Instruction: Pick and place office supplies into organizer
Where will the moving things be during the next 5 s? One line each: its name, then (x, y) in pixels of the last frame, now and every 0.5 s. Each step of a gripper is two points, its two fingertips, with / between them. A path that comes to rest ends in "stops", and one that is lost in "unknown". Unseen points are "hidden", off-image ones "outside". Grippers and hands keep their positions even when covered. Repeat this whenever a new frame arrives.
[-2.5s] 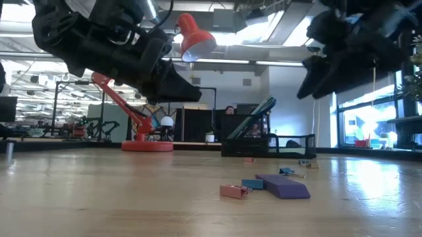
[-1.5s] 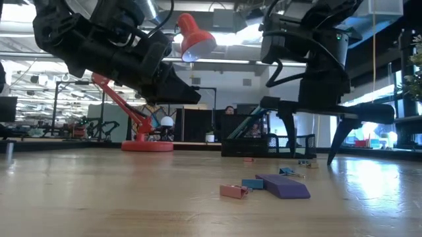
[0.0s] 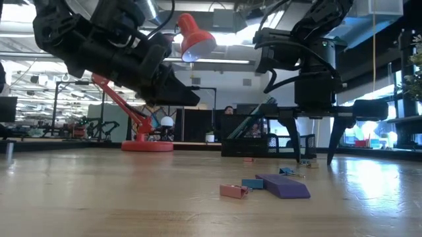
robot's left gripper: (198, 104)/(199, 101) (195, 109)/(197, 107) (195, 109)/(197, 107) (195, 109)/(197, 107) (195, 109)/(197, 107) (195, 109)/(197, 107) (195, 109)/(197, 107) (195, 109)/(197, 107) (195, 110)/(196, 108) stops
robot's right gripper: (336, 176)/(304, 173) (325, 169)/(294, 166) (326, 173)/(297, 171) (329, 174)/(300, 171) (331, 174)/(301, 171) (327, 173)/(306, 172) (321, 173)/(303, 171) (313, 172)/(306, 171) (253, 130)/(249, 128) (242, 127)/(240, 125) (242, 144)/(240, 141)

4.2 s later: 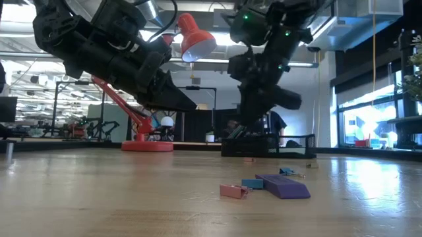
pink binder clip: (249, 159) (249, 159) (249, 159) (249, 159) (249, 159) (249, 159) (249, 159) (249, 159) (249, 159) (264, 160) (289, 160)
robot's right gripper: (241, 125)/(239, 123) (242, 135)/(240, 133) (243, 145)/(240, 141) (244, 140)/(239, 135) (252, 130)/(241, 127) (248, 136)/(236, 133) (253, 152)/(239, 149) (251, 164)/(238, 160) (263, 171)/(250, 167) (263, 171)/(251, 167) (257, 169)/(256, 169)

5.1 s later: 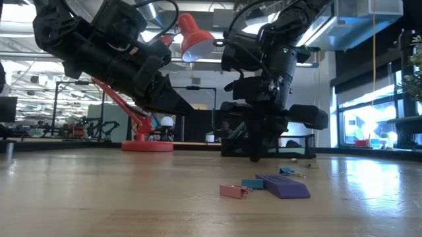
robot's right gripper: (257, 169)/(256, 169) (263, 155)/(260, 154) (297, 141)/(278, 138) (300, 143)/(277, 139) (300, 143)/(278, 140) (306, 158)/(284, 156) (306, 169)/(285, 167) (300, 169)/(290, 168) (281, 153)/(274, 152) (253, 130)/(249, 128) (256, 139)/(253, 137)

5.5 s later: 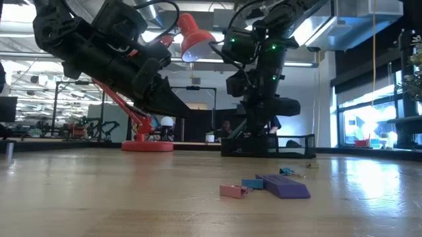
robot's left gripper: (191, 117)/(192, 115) (191, 117)/(192, 115) (191, 117)/(192, 115) (191, 117)/(192, 115) (191, 117)/(192, 115) (191, 116)/(192, 115) (188, 121)/(189, 120) (187, 122)/(188, 122) (187, 123)/(187, 122) (185, 125)/(186, 124) (183, 128)/(184, 127)
robot's right gripper: (252, 138)/(249, 135) (252, 138)/(249, 135) (260, 128)/(256, 126) (296, 127)/(292, 128) (292, 127)/(293, 128) (302, 126)/(311, 128) (316, 142)/(327, 141) (310, 155)/(322, 155) (309, 157)/(321, 157) (311, 174)/(324, 171) (313, 175)/(322, 173)

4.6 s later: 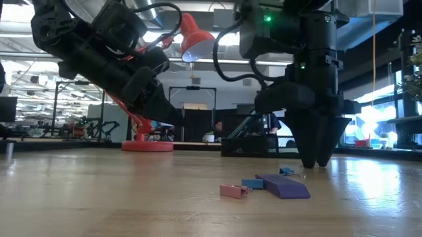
yellow binder clip: (313, 165) (314, 166) (314, 166) (287, 144) (267, 128) hidden hidden hidden hidden hidden hidden
robot's left gripper: (185, 125)/(186, 124) (183, 128)/(184, 127) (183, 128)/(184, 127) (183, 128)/(184, 128) (183, 128)/(184, 128) (182, 129)/(183, 128) (182, 129)/(183, 128) (182, 129)/(183, 128) (180, 131)/(181, 131) stops
robot's right gripper: (311, 174)/(324, 172) (314, 175)/(322, 174) (313, 171)/(317, 170) (285, 133)/(289, 131) (247, 129)/(251, 128) (245, 130)/(249, 129) (248, 143)/(251, 141) (246, 143)/(253, 140) (244, 121)/(250, 118) (265, 112)/(275, 113) (273, 141)/(285, 143)

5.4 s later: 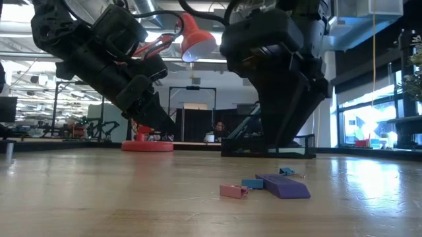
blue binder clip: (289, 172) (289, 172) (289, 172) (289, 172) (290, 172) (285, 159) (278, 143) hidden hidden hidden hidden
robot's left gripper: (179, 134)/(180, 133) (179, 134)/(179, 133) (179, 134)/(180, 133) (179, 134)/(179, 133) (179, 134)/(179, 133) (179, 134)/(179, 133) (179, 134)/(180, 133) (179, 134)/(179, 133) (174, 139)/(175, 139) (170, 143)/(171, 143) (170, 144)/(170, 144)
robot's right gripper: (270, 143)/(282, 146) (286, 175)/(297, 174) (281, 176)/(293, 175) (275, 175)/(287, 174) (280, 176)/(287, 175) (278, 174)/(282, 173) (272, 130)/(275, 129) (257, 118)/(259, 116) (239, 122)/(241, 120) (236, 130)/(238, 128) (236, 134)/(238, 132)

